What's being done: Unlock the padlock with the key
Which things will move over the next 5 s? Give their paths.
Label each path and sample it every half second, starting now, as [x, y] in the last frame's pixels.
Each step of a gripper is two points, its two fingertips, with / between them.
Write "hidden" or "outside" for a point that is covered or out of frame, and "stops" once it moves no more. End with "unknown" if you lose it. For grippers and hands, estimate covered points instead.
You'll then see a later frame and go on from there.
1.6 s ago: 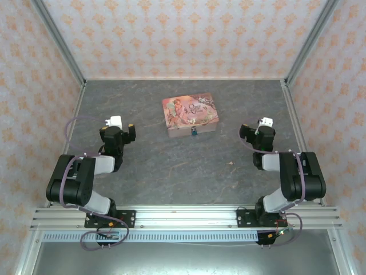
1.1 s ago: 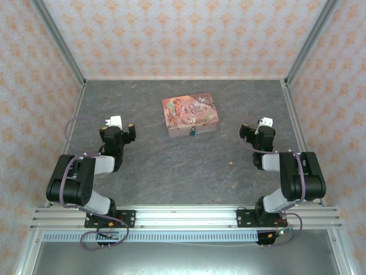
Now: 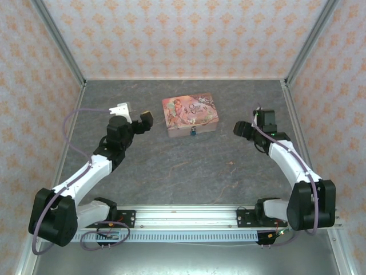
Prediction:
small metal key: [230, 163] [230, 163] [230, 163] [229, 163] [226, 156] [216, 124] [208, 106] [206, 106] [204, 106] hidden hidden
robot's left gripper: [128, 116]/[147, 112] [152, 115]/[170, 113] [153, 115]/[171, 113] [154, 114]/[171, 112] [153, 114]/[171, 112] [166, 106]/[180, 103] [192, 101]/[201, 100] [201, 102]/[204, 102] [201, 102]/[201, 102] [197, 100]/[197, 100] [199, 107]/[199, 107]
robot's right gripper: [238, 128]/[252, 132] [229, 163]/[238, 166] [231, 162]/[236, 164] [233, 163]/[234, 164] [228, 158]/[228, 158] [219, 122]/[219, 122] [206, 106]/[206, 106] [204, 106]/[204, 106] [204, 106]/[204, 107] [208, 109]/[213, 110] [196, 113]/[197, 111]

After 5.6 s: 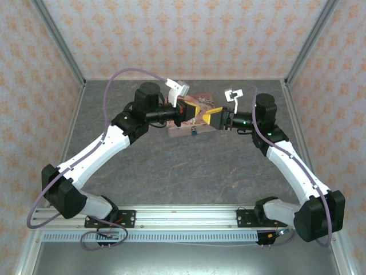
pink storybook box: [190, 115] [190, 115] [190, 115] [190, 115] [190, 115] [190, 115] [190, 115] [190, 115] [190, 115] [190, 115] [186, 124]
small blue padlock: [194, 132] [194, 132] [194, 132] [194, 132] [194, 132] [194, 132] [194, 132] [194, 132] [194, 132] [194, 132] [182, 143]
small metal key: [201, 113] hidden hidden hidden hidden [198, 114] [205, 114] [216, 113] hidden hidden hidden
robot's left gripper: [199, 108]/[199, 108] [200, 109]/[200, 109] [199, 109]/[199, 109] [199, 109]/[199, 109] [199, 109]/[199, 109] [196, 107]/[197, 108] [180, 100]/[191, 105] [176, 113]/[189, 112] [208, 115]/[220, 117] [209, 118]/[220, 119] [201, 133]/[211, 135]
robot's right gripper: [204, 117]/[206, 114] [197, 120]/[199, 118] [198, 118]/[200, 116] [199, 116]/[200, 115] [199, 114]/[199, 114] [201, 115]/[201, 115] [203, 115]/[203, 115] [218, 113]/[218, 113] [236, 121]/[236, 121] [241, 124]/[241, 124] [234, 126]/[234, 126]

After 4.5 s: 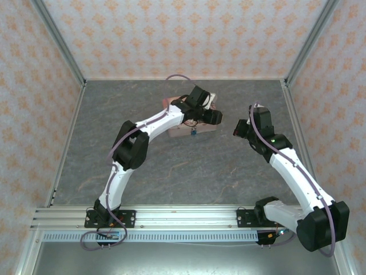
pink storybook box: [190, 115] [186, 124] stops
small blue padlock: [194, 132] [182, 143] [180, 145] hidden hidden hidden hidden hidden hidden hidden hidden
robot's left gripper: [209, 118]/[220, 120] [201, 133]/[211, 136] [188, 129]/[202, 133] [170, 144]/[184, 145] [173, 145]/[185, 146] [175, 144]/[185, 145] [175, 143]/[184, 144] stops
robot's right gripper: [241, 124]/[241, 124] [234, 126]/[234, 126] [215, 125]/[215, 125] [202, 127]/[202, 127] stops

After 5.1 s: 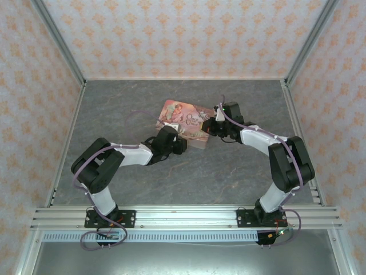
pink storybook box: [186, 124] [186, 123] [187, 121] [188, 119] [190, 116] [190, 117] stops
small metal key: hidden hidden hidden hidden [202, 133] [201, 133] [198, 133] [197, 133] stops
robot's left gripper: [177, 141]/[185, 142] [179, 141]/[186, 142] [180, 141]/[185, 142] [182, 135]/[186, 134] [188, 127]/[190, 125] [191, 127]/[193, 125] stops
robot's right gripper: [201, 128]/[201, 128] [201, 128]/[201, 128] [202, 127]/[202, 127] [208, 131]/[208, 131] [206, 138]/[206, 138] [202, 135]/[202, 135] [200, 137]/[200, 137] [200, 138]/[200, 138] [199, 136]/[199, 136] stops

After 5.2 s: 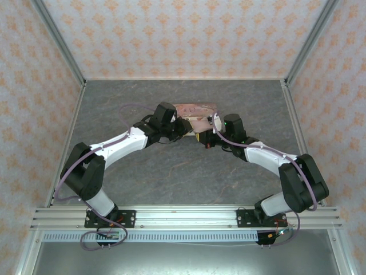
robot's left gripper: [190, 130]/[192, 128] [190, 130]/[192, 129] [189, 130]/[192, 128] [190, 130]/[192, 128] [190, 130]/[192, 128] [191, 138]/[193, 136] [182, 138]/[188, 132] [184, 135]/[187, 130] [185, 134]/[188, 129] [186, 135]/[189, 130] [188, 133]/[191, 128]

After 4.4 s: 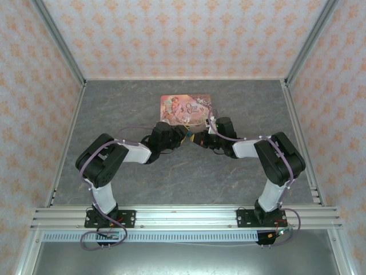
robot's right gripper: [192, 139]/[192, 139] [193, 137]/[193, 137] [192, 138]/[192, 138] [192, 138]/[192, 138] [192, 138]/[192, 138] [192, 136]/[196, 138] [200, 133]/[207, 131] [198, 147]/[203, 140] [195, 143]/[199, 137] [192, 139]/[195, 134] [191, 136]/[192, 134]

